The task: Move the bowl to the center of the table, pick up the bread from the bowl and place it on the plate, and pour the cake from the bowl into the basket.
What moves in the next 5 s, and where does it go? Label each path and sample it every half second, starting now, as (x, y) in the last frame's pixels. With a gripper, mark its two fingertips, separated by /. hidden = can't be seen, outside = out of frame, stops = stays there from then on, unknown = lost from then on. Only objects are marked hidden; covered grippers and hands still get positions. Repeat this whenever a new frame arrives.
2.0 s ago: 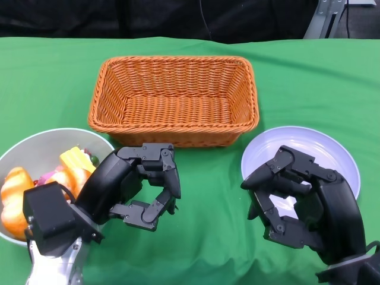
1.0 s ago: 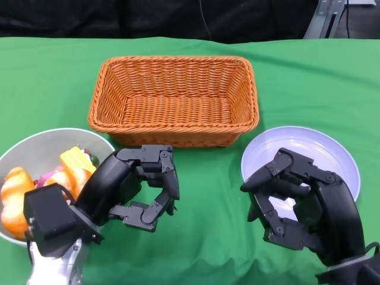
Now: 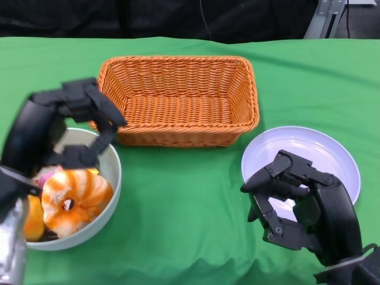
grey bowl: (55, 189) (55, 189) (55, 189) (55, 189) (55, 189) (55, 189) (55, 189) (71, 193) (85, 197) (96, 203) (100, 206)
long bread roll: (22, 206) (22, 206) (22, 206) (22, 206) (22, 206) (24, 206) (25, 206) (39, 205) (51, 205) (61, 208) (65, 211)
ring-shaped striped bread: (76, 202) (76, 202) (76, 202) (76, 202) (76, 202) (76, 202) (76, 202) (90, 211) (102, 220) (111, 227) (115, 230)
yellow cake slice: (80, 163) (80, 163) (80, 163) (80, 163) (80, 163) (80, 163) (80, 163) (101, 169) (119, 176) (132, 182) (137, 186)
pink cake slice: (52, 182) (52, 182) (52, 182) (52, 182) (52, 182) (52, 182) (53, 182) (73, 183) (89, 185) (101, 189) (106, 192)
dark chocolate cake slice: (57, 224) (57, 224) (57, 224) (57, 224) (57, 224) (57, 224) (57, 224) (69, 230) (80, 235) (89, 240) (92, 242)
left gripper: (115, 129)/(125, 123) (69, 98)/(72, 66) outside outside outside outside (25, 161)/(4, 153) (46, 156)/(31, 145) (65, 155)/(55, 141) (78, 157)/(71, 143) (84, 158)/(78, 144)
right gripper: (251, 192)/(240, 189) (251, 193)/(240, 190) (249, 194)/(239, 191) (249, 194)/(239, 191) (248, 194)/(238, 191) (247, 194)/(236, 191) (245, 194)/(234, 190) (246, 193)/(234, 189) (245, 192)/(234, 189) stops

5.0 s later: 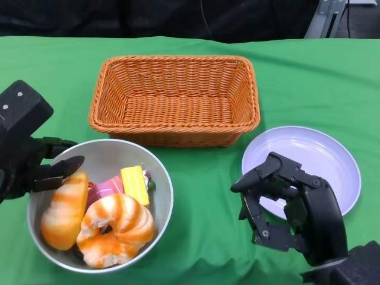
grey bowl: (100, 206) (101, 206) (109, 208) (120, 208) (133, 210) (144, 212) (153, 215) (163, 218) (169, 220) stops
long bread roll: (65, 211) (67, 211) (76, 210) (85, 210) (98, 209) (108, 209) (118, 209) (127, 209) (134, 211) stops
ring-shaped striped bread: (115, 230) (115, 230) (123, 229) (132, 231) (143, 234) (152, 237) (159, 240) (167, 242) (172, 246) stops
yellow cake slice: (137, 186) (138, 187) (146, 189) (158, 191) (171, 195) (183, 200) (192, 204) (202, 208) (208, 213) stops
pink cake slice: (106, 192) (107, 193) (116, 194) (126, 195) (139, 197) (150, 199) (161, 201) (171, 204) (175, 207) stops
dark chocolate cake slice: (92, 242) (92, 242) (99, 243) (108, 243) (119, 245) (128, 246) (135, 247) (143, 248) (148, 249) stops
left gripper: (84, 158)/(78, 144) (86, 158)/(79, 145) (94, 154)/(86, 146) (104, 151)/(95, 142) (118, 148)/(111, 139) (130, 147)/(125, 135) (139, 147)/(136, 132) (148, 146)/(147, 129) (157, 147)/(157, 125) (148, 128)/(147, 97) (132, 101)/(123, 62)
right gripper: (243, 192)/(231, 189) (240, 194)/(229, 191) (240, 194)/(228, 191) (239, 195)/(228, 191) (239, 196)/(227, 192) (239, 197)/(228, 193) (240, 199)/(228, 195) (240, 201)/(229, 197) (240, 202)/(227, 199) (240, 205)/(229, 202) (242, 206)/(230, 202)

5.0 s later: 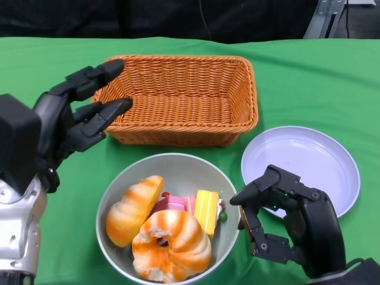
left gripper: (132, 101)/(123, 62) (102, 111)/(107, 87) (82, 141)/(102, 133) (79, 139)/(93, 134) (79, 137)/(90, 134) (80, 136)/(91, 133) (82, 136)/(93, 133) (89, 136)/(96, 134) (99, 132)/(100, 132) (98, 132)/(99, 131) (94, 132)/(97, 131)
right gripper: (242, 206)/(230, 202) (245, 207)/(233, 203) (255, 213)/(243, 209) (266, 213)/(254, 209) (259, 212)/(245, 195) (240, 211)/(223, 173) (216, 208)/(197, 153) (187, 202)/(161, 148) (170, 200)/(142, 151) (166, 203)/(139, 157) (165, 208)/(140, 164)

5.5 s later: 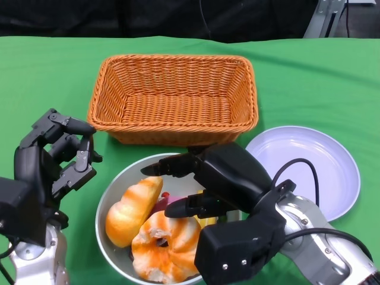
long bread roll: (134, 211) (134, 211) (134, 212) (133, 212) (132, 212) (130, 213) (129, 213) (132, 205) (138, 191) (144, 177) (163, 144)
ring-shaped striped bread: (172, 246) (172, 246) (171, 248) (169, 250) (167, 251) (166, 252) (165, 252) (166, 251) (168, 249) (170, 247) (171, 246)
left gripper: (90, 132)/(96, 130) (92, 131)/(88, 131) (100, 132)/(88, 132) (81, 128)/(84, 128) (65, 126)/(78, 123) (66, 124)/(78, 120) (66, 121)/(78, 116) (65, 121)/(77, 117) (64, 123)/(75, 119) (62, 126)/(73, 121) (60, 127)/(71, 123)
right gripper: (164, 212)/(141, 171) (156, 207)/(134, 168) (152, 209)/(130, 174) (148, 213)/(129, 182) (144, 215)/(125, 182) (142, 214)/(123, 183) (141, 213)/(122, 185) (144, 206)/(126, 176) (152, 193)/(135, 162) (159, 181)/(144, 147) (179, 152)/(167, 115)

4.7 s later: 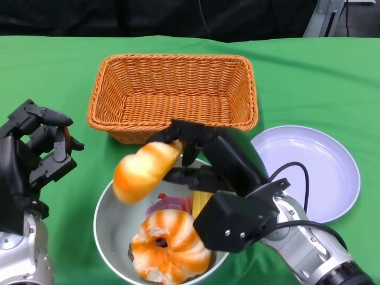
long bread roll: (147, 171) (183, 132) (255, 123) (303, 137) (317, 151) (329, 163) (310, 164) (301, 165) (298, 170) (295, 175) (290, 176)
left gripper: (61, 126)/(72, 122) (59, 128)/(71, 123) (59, 127)/(70, 123) (58, 129)/(68, 125) (60, 131)/(71, 127) (63, 133)/(73, 129) (65, 133)/(75, 130) (67, 135)/(77, 132) (69, 137)/(78, 134) (70, 137)/(79, 135) (72, 138)/(80, 136)
right gripper: (161, 176)/(147, 141) (200, 142)/(191, 103) (272, 137)/(270, 98) (316, 153)/(321, 119) (323, 167)/(338, 138) (329, 178)/(353, 155) (313, 179)/(324, 152) (305, 179)/(310, 148) (303, 182)/(306, 147) (298, 190)/(307, 145) (288, 196)/(304, 140)

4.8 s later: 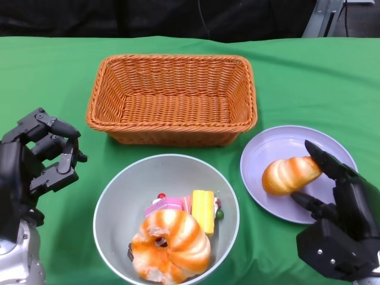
grey bowl: (167, 220) (167, 220) (167, 220) (167, 220) (167, 220) (167, 220) (167, 220) (167, 220) (175, 217) (183, 214) (189, 211)
long bread roll: (292, 176) (288, 177) (302, 188) (306, 192) stops
ring-shaped striped bread: (171, 246) (171, 246) (171, 246) (171, 246) (171, 246) (171, 246) (171, 246) (171, 246) (181, 238) (191, 229) (198, 222)
left gripper: (72, 138)/(80, 135) (71, 138)/(79, 136) (72, 138)/(79, 136) (73, 138)/(81, 136) (74, 138)/(81, 136) (80, 140)/(88, 137) (93, 140)/(100, 138) (94, 140)/(102, 137) (94, 138)/(102, 135) (94, 136)/(102, 132) (94, 134)/(102, 131)
right gripper: (290, 194)/(305, 141) (283, 200)/(302, 139) (286, 195)/(309, 132) (282, 190)/(303, 126) (229, 214)/(224, 146) (193, 228)/(177, 158) (185, 229)/(172, 165) (178, 245)/(166, 188) (180, 241)/(165, 187) (182, 237)/(165, 187) (183, 235)/(164, 186)

